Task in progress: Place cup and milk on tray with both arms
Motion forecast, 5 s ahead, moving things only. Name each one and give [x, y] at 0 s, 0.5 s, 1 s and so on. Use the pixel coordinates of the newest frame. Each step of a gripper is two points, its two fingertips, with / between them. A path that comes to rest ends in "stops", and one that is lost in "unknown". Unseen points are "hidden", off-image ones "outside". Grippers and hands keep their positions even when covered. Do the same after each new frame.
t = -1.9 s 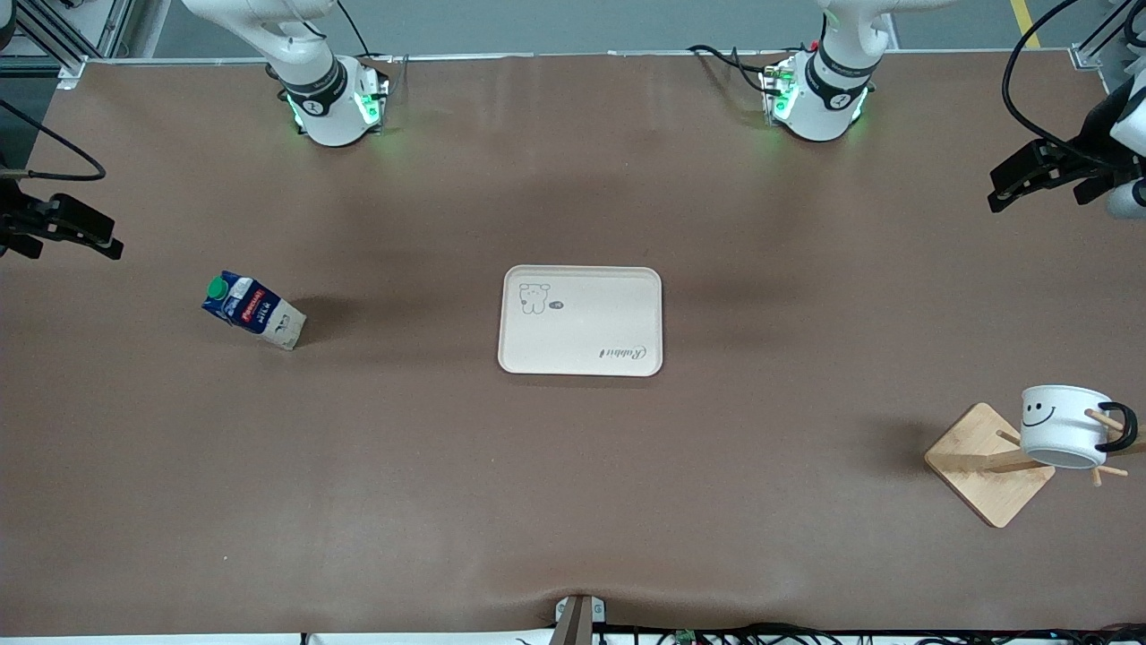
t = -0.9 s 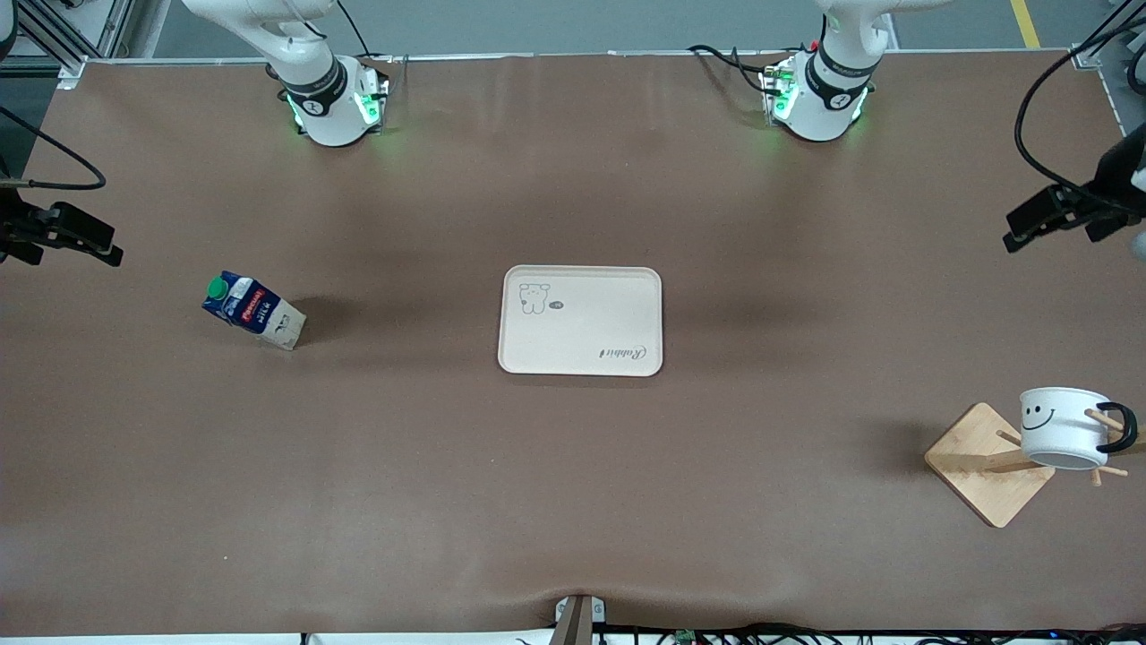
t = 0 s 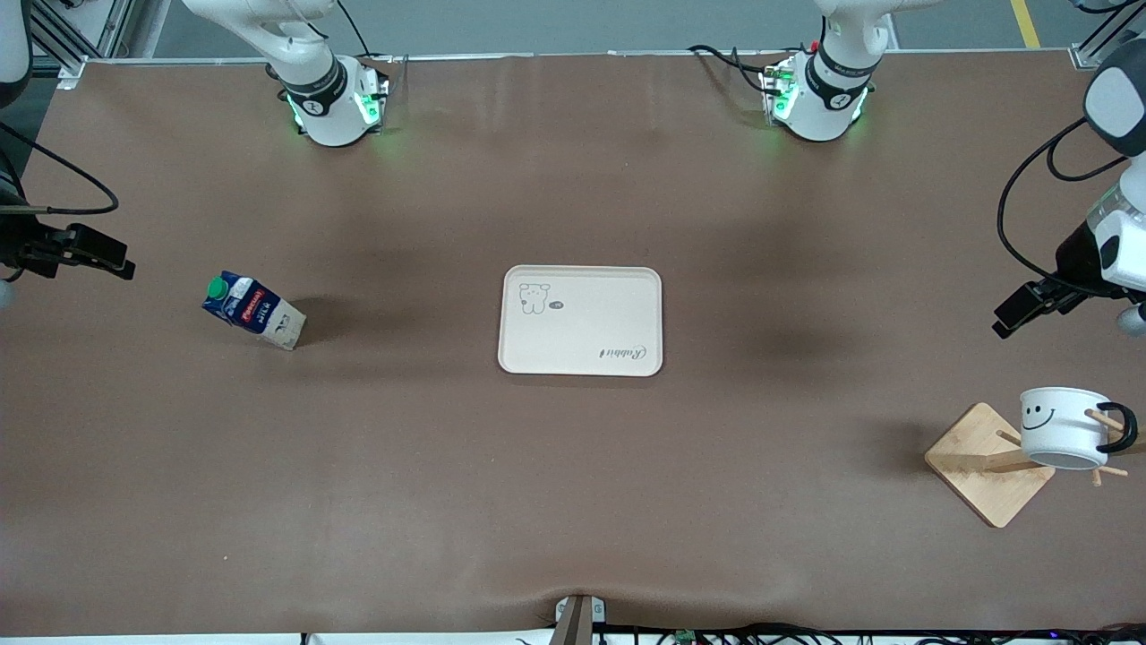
robot's left gripper: [1001, 335]/[1055, 312] [1007, 357]/[1055, 334] [1011, 378]/[1057, 356] [1020, 404]/[1065, 382] [1022, 415]/[1067, 393] [1010, 425]/[1055, 403] [999, 427]/[1031, 412] [1001, 426]/[1029, 416] [1004, 426]/[1024, 419] stops
robot's right gripper: [59, 271]/[130, 273] [63, 275]/[133, 276] [65, 279]/[134, 281] [69, 285]/[136, 289] [104, 314]/[164, 319] [140, 311]/[193, 316] [186, 294]/[233, 309] [200, 288]/[246, 305] [209, 284]/[252, 301] [223, 293]/[250, 304] [215, 297]/[241, 308]

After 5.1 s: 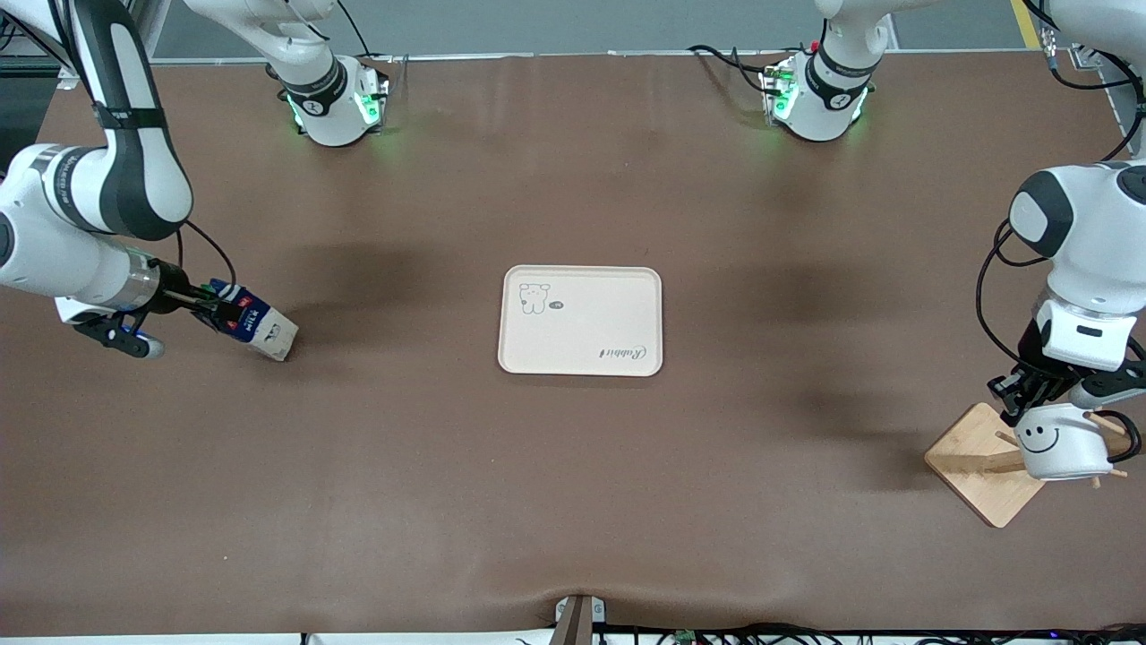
blue and white milk carton: [245, 319] [222, 337] [204, 350] [197, 356] [209, 350] [227, 344] [247, 339] [271, 337] [326, 332] [397, 318] [435, 303]
white smiley cup: [1069, 441] [1060, 439] [1039, 421] [1008, 404] [954, 385] [865, 359] [769, 329] [683, 305] [648, 289] [636, 282] [637, 281]
robot's left gripper: [1010, 424]/[1015, 422] [1003, 421]/[1008, 419] [986, 401]/[991, 399] [963, 381]/[968, 380] [907, 365]/[913, 363] [823, 333]/[828, 331] [734, 301]/[739, 299] [653, 281]/[658, 278] [616, 272]/[620, 269] [604, 270]/[607, 267] [605, 272]/[609, 270]
robot's right gripper: [210, 300]/[236, 311] [183, 317]/[211, 329] [166, 329]/[195, 339] [147, 340]/[180, 344] [164, 332]/[201, 331] [183, 329]/[219, 328] [204, 323]/[240, 323] [230, 320]/[266, 321] [293, 315]/[329, 317] [365, 294]/[400, 295] [407, 278]/[441, 281]

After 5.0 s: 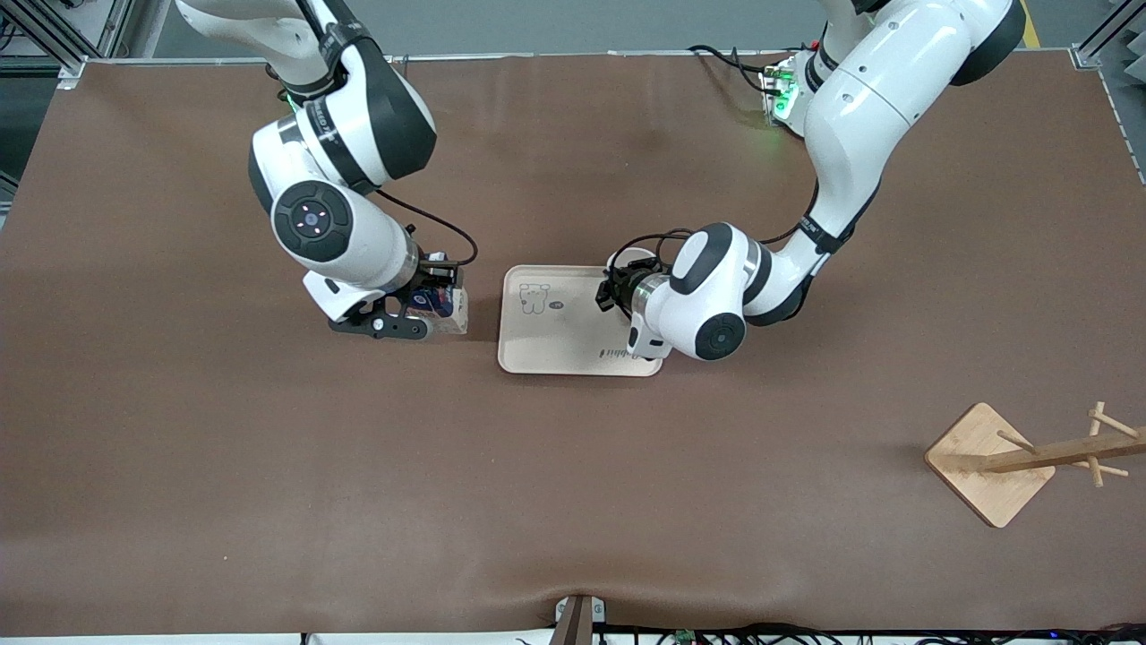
blue and white milk carton: [437, 303] [492, 300] [518, 296] [527, 293] stops
robot's left gripper: [605, 272]/[609, 270] [593, 288]/[621, 269] [630, 335]/[672, 307] [743, 373]/[795, 345] [845, 379]/[908, 356] [904, 334]/[979, 314] [974, 264]/[1051, 253] [967, 226]/[1043, 218] stops
robot's right gripper: [409, 278]/[443, 282] [476, 278]/[508, 283] [504, 272]/[535, 276] [505, 277]/[544, 281] [500, 275]/[551, 281] [501, 275]/[552, 281] [503, 276]/[555, 282] [470, 300]/[526, 308] [263, 336]/[325, 349] [115, 290]/[185, 293] [98, 227]/[170, 228]

